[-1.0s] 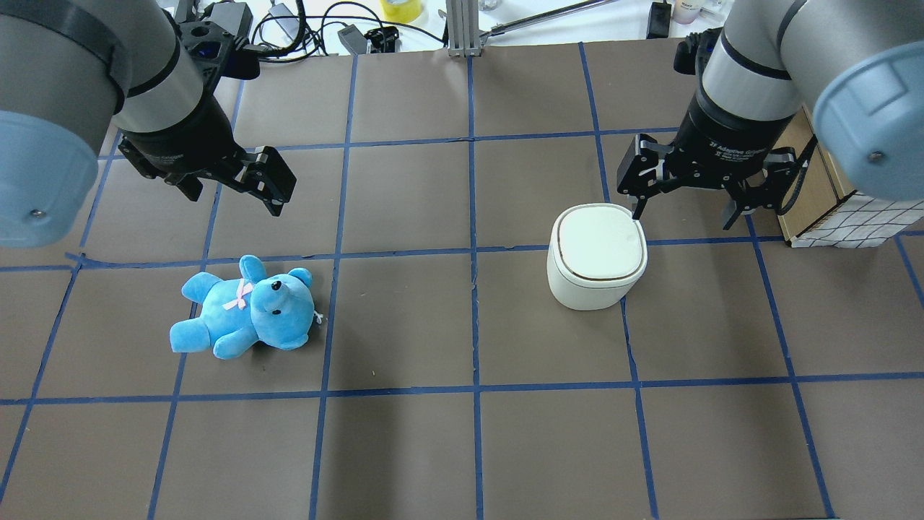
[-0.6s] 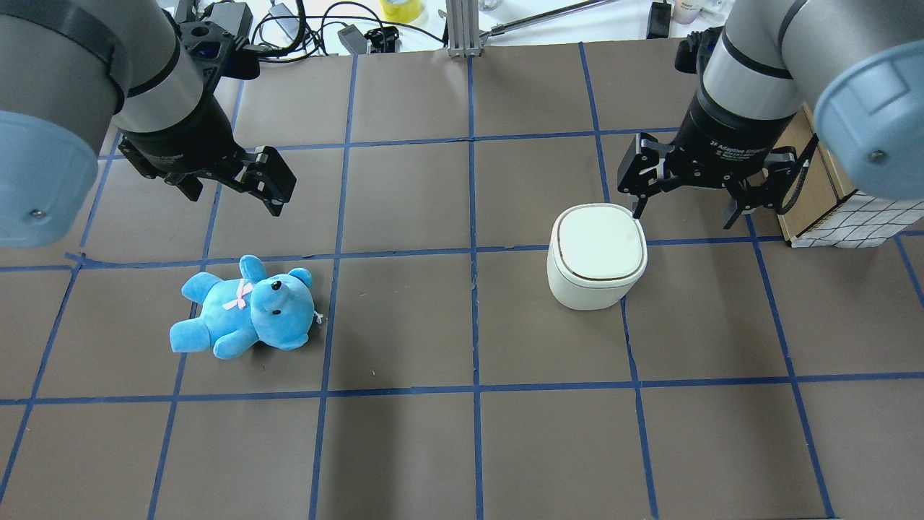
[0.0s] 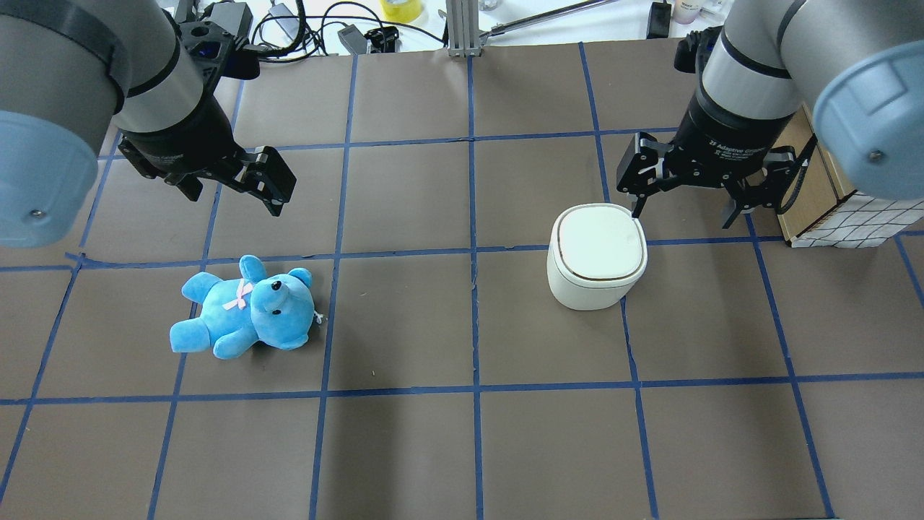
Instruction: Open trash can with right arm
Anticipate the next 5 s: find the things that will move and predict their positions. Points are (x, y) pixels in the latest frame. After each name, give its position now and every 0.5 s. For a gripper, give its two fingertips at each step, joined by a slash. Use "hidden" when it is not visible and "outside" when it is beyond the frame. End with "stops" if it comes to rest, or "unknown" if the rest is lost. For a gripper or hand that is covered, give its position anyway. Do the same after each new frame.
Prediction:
robot's right gripper: (639, 213)/(721, 223) (638, 207)/(720, 217) (638, 206)/(719, 216) (637, 204)/(717, 215) (639, 206)/(708, 216) (636, 210)/(703, 219) (640, 215)/(677, 221) (644, 231)/(644, 231) (634, 239)/(634, 239) (631, 242)/(631, 242) (630, 247)/(630, 247)

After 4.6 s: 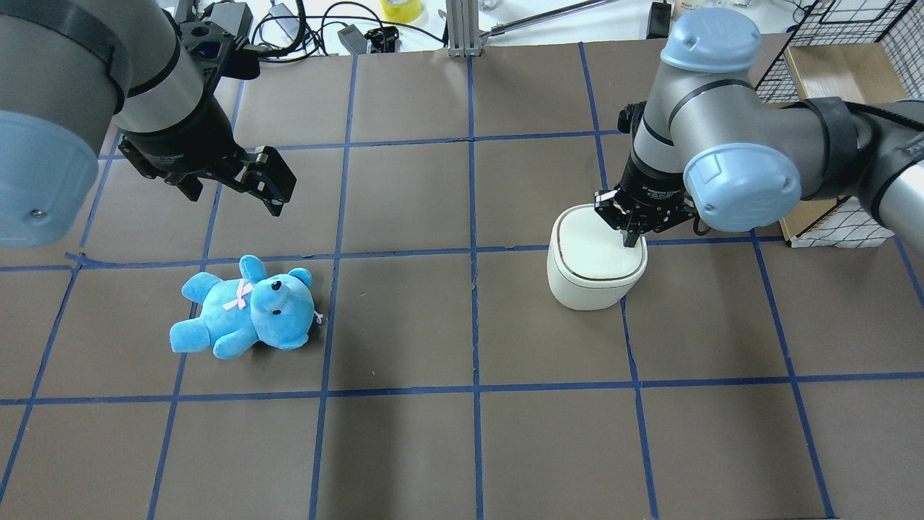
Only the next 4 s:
robot's right gripper: (631, 242)/(631, 242) (630, 247)/(630, 247) (631, 237)/(632, 237) (622, 182)/(658, 185) (623, 165)/(696, 172) (631, 180)/(708, 187) (634, 191)/(712, 198) stops

